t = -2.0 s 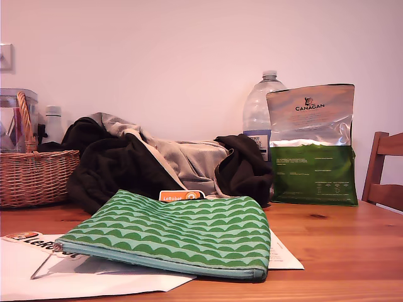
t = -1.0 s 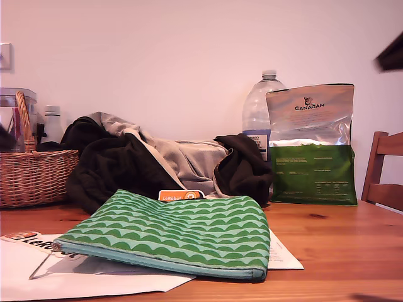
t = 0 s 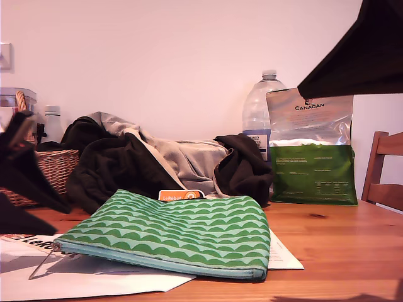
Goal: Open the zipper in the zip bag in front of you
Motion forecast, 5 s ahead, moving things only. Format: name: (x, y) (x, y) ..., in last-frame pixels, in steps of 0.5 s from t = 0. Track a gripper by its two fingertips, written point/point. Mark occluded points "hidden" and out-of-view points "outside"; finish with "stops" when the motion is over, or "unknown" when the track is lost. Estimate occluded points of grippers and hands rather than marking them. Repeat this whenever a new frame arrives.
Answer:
green patterned zip pouch: (174, 235) (174, 235) (184, 235) (190, 232) (201, 224) (207, 217) (208, 209) stops
white printed paper sheet: (198, 254) (198, 254) (207, 254) (212, 253) (218, 252) stops
robot's left gripper: (57, 233)/(71, 215) (79, 240)/(92, 222) (90, 236)/(100, 222) (90, 245)/(100, 232) (115, 219)/(115, 218) (129, 194)/(130, 193) (134, 180)/(135, 178) (136, 177)/(136, 175) stops
robot's right gripper: (298, 89)/(299, 89) (297, 86)/(297, 86) (297, 86)/(298, 86) (288, 83)/(291, 87) (262, 92)/(269, 101) (218, 53)/(230, 65) (251, 74)/(267, 82) (209, 126)/(226, 132) (109, 145)/(129, 149) (116, 183)/(137, 186) (100, 184)/(115, 186)

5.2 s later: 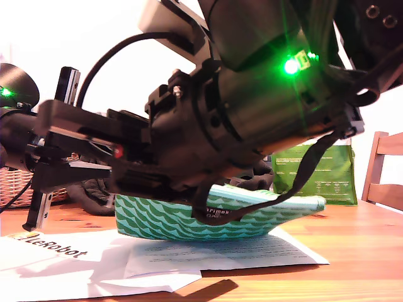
green patterned zip pouch: (208, 207) (208, 212) (208, 217) (208, 223) (206, 226) (204, 230) (202, 230) (198, 229) (196, 229) (195, 230) (194, 232)
robot's left gripper: (136, 175)/(136, 173) (136, 176)/(136, 174) (127, 198)/(128, 196) (119, 215)/(120, 214) (116, 219)/(117, 217) (114, 221)/(114, 219) (112, 222)/(113, 221) (108, 220)/(108, 218) stops
robot's right gripper: (108, 187)/(109, 187) (114, 201)/(114, 201) (119, 218)/(120, 218) (130, 234)/(131, 234) (147, 240)/(148, 240) (164, 263)/(165, 262) (191, 266)/(191, 266) (224, 268)/(225, 268) (259, 282)/(260, 281) (313, 266)/(314, 266) (315, 267)/(317, 266)

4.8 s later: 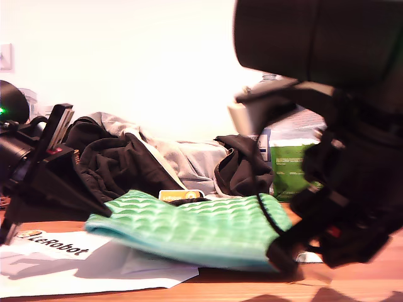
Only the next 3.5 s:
green patterned zip pouch: (195, 231) (192, 235) (191, 237) stops
robot's left gripper: (106, 220)/(107, 219) (105, 220)/(106, 218) (87, 239)/(104, 220) (76, 146)/(80, 143) (71, 85)/(71, 85) (52, 85)/(52, 85) outside outside
robot's right gripper: (326, 263)/(327, 263) (286, 284)/(304, 271) (265, 206)/(283, 200) (252, 171)/(254, 171) (300, 126)/(300, 126) (375, 80)/(375, 80) outside outside

